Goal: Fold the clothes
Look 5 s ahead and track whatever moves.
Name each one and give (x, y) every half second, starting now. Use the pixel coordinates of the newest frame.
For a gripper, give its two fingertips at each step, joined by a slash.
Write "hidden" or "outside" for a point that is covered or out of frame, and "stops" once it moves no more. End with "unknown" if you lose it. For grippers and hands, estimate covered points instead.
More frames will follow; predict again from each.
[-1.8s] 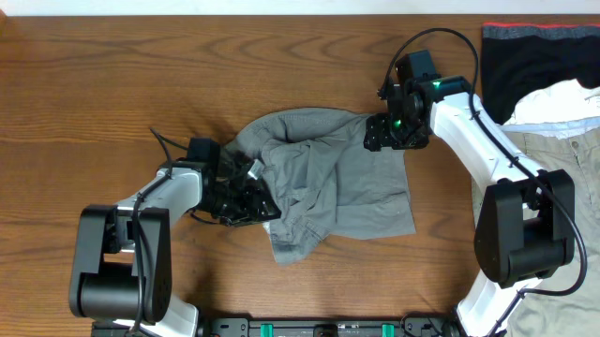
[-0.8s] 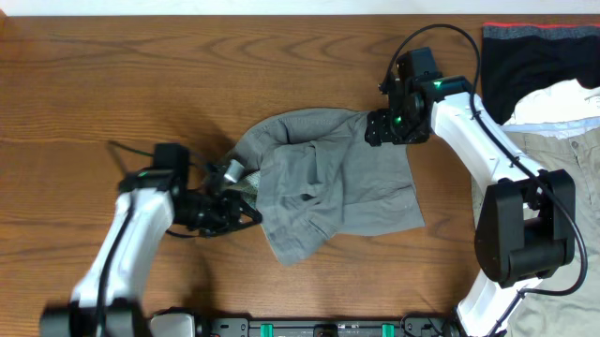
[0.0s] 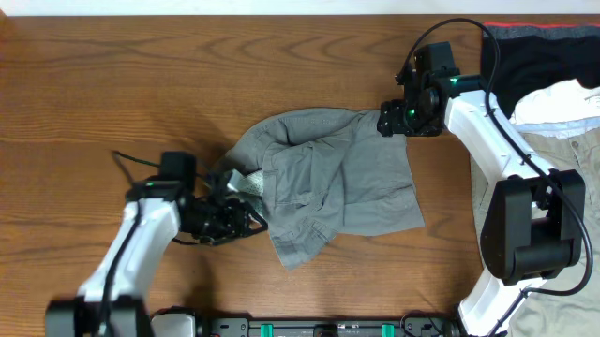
grey shorts: (329, 180) (330, 180) (333, 180) (331, 179) (324, 175) (319, 176) (321, 170) (336, 141) (345, 140) stops
robot's left gripper: (252, 233)/(268, 229) (263, 228)/(277, 221) (281, 229)/(283, 228) (280, 223)/(280, 223) (240, 205)/(240, 205) (229, 203)/(229, 203) (226, 201)/(227, 201) (181, 147)/(181, 147) (160, 136)/(161, 135) (235, 128)/(248, 126) (256, 119)/(268, 118)
robot's right gripper: (378, 126)/(407, 127) (379, 129)/(407, 130) (379, 129)/(407, 130) (379, 129)/(408, 130) (383, 117)/(407, 118) (382, 126)/(403, 127) (385, 123)/(385, 123) (459, 73)/(459, 73) (470, 74)/(470, 74) (469, 77)/(469, 77) (462, 82)/(462, 82)

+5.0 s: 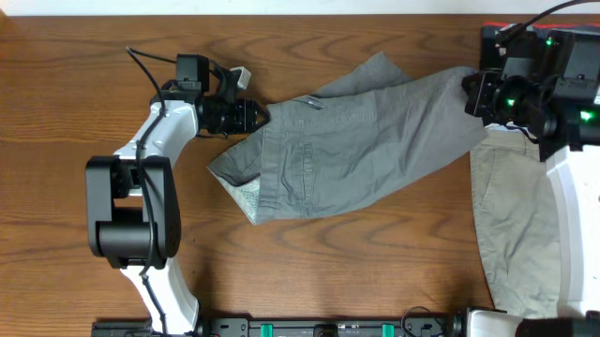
grey shorts: (347, 142) (346, 143) (350, 136) (359, 119) (316, 166) (301, 167) (300, 194) (309, 164) (294, 119) (292, 125) (292, 128)
robot's left gripper: (256, 119)/(268, 118) (274, 118)/(280, 118) (257, 115)/(257, 115) (210, 117)/(211, 118) (137, 166)/(139, 166) (74, 159)/(76, 159) (4, 271)/(7, 272) (61, 75)/(64, 75) (153, 9)/(158, 9) (127, 67)/(174, 61) (122, 130)/(168, 119)
robot's right gripper: (462, 82)/(462, 82) (460, 84)/(460, 84) (460, 86)/(460, 86) (474, 82)/(474, 82) (545, 88)/(545, 88) (570, 83)/(570, 83) outside (572, 44)/(572, 44) outside (408, 40)/(438, 45) (414, 94)/(447, 101)

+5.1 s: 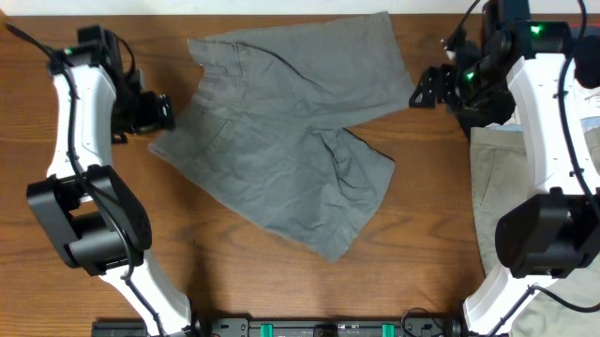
grey shorts: (292, 128) (292, 128) (287, 132) (274, 141) (268, 144) (278, 140) (295, 134) stops
robot's left gripper: (130, 139)/(173, 129) (148, 143)/(172, 137) (162, 150)/(168, 148) (144, 186)/(145, 185) (137, 197)/(138, 196) (137, 200)/(138, 199) (148, 201)/(151, 199) (174, 187)/(180, 184) (155, 200)/(174, 186) (176, 221)/(184, 212) (185, 222)/(185, 221)
robot's right gripper: (410, 102)/(443, 108) (388, 116)/(421, 117) (383, 119)/(417, 119) (387, 136)/(419, 136) (367, 158)/(381, 160) (404, 132)/(404, 132) (400, 163)/(428, 170) (387, 193)/(414, 198) (386, 215)/(418, 224) stops

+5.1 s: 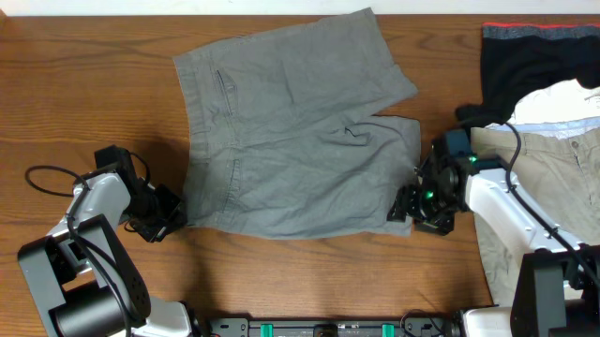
grey shorts: (295, 134) (295, 134) (296, 135) (298, 134) (307, 131) (318, 159) (311, 170) (285, 184) stops
robot's left gripper: (185, 222)/(186, 222) (185, 223)/(186, 222) (185, 223)/(186, 222) (187, 231)/(188, 230) (186, 223)/(187, 222) (162, 223)/(163, 223) (169, 228)/(170, 227) (153, 223)/(154, 222) stops
robot's right gripper: (388, 218)/(412, 227) (382, 230)/(407, 246) (393, 227)/(402, 233) (408, 232)/(408, 232) (450, 178)/(450, 178) (483, 140)/(483, 140) (435, 94)/(435, 94) (394, 71)/(394, 71) (342, 90)/(363, 89) (305, 107)/(319, 103) (328, 105)/(328, 105)

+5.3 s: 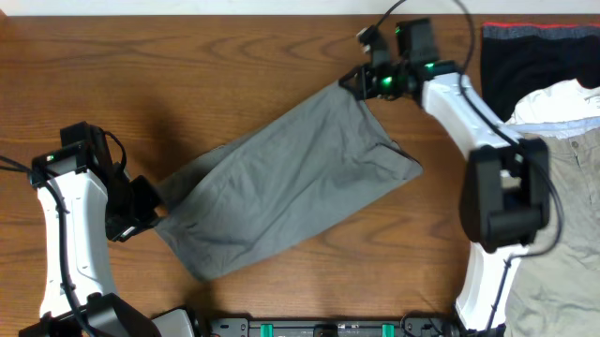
grey shorts: (286, 183) (295, 171) (298, 169) (299, 168) (293, 167) stops
robot's left gripper: (155, 223)/(156, 222) (150, 199)/(151, 198) (154, 183)/(155, 183) (163, 191)/(164, 190) (142, 182)/(167, 166) (184, 181)/(185, 180) (204, 213)/(205, 213) (199, 212)/(201, 211) stops
robot's right gripper: (343, 76)/(343, 76) (361, 61)/(361, 61) (365, 69)/(365, 69) (367, 70)/(367, 70) (356, 69)/(381, 65) (373, 119)/(375, 119) (384, 183)/(386, 183) (413, 176)/(418, 177) (401, 134)/(413, 134) (389, 154)/(395, 154) (392, 156)/(393, 155)

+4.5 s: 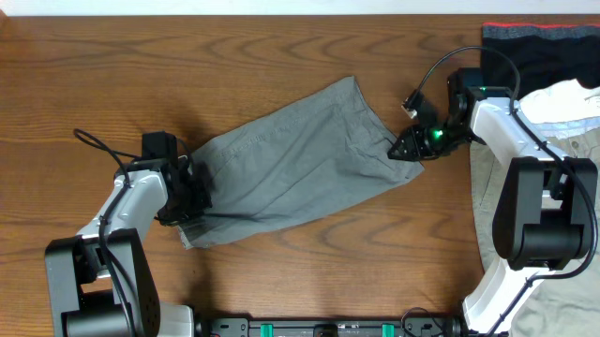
robot's left gripper: (199, 212)/(201, 211) (199, 212)/(200, 211) (199, 212)/(201, 211) (198, 212)/(202, 210) (198, 212)/(202, 210) (197, 211)/(202, 210) (197, 211)/(202, 210) (197, 211)/(202, 210) (196, 211)/(205, 208) (195, 180)/(203, 177) (180, 176)/(198, 171)
robot's right gripper: (389, 154)/(395, 154) (392, 156)/(393, 155) (416, 166)/(416, 166) (409, 136)/(423, 137) (356, 99)/(377, 92) (352, 104)/(364, 102) (353, 103)/(353, 103) (371, 82)/(371, 82) (358, 107)/(362, 107) (378, 165)/(383, 166) (402, 167)/(404, 168)

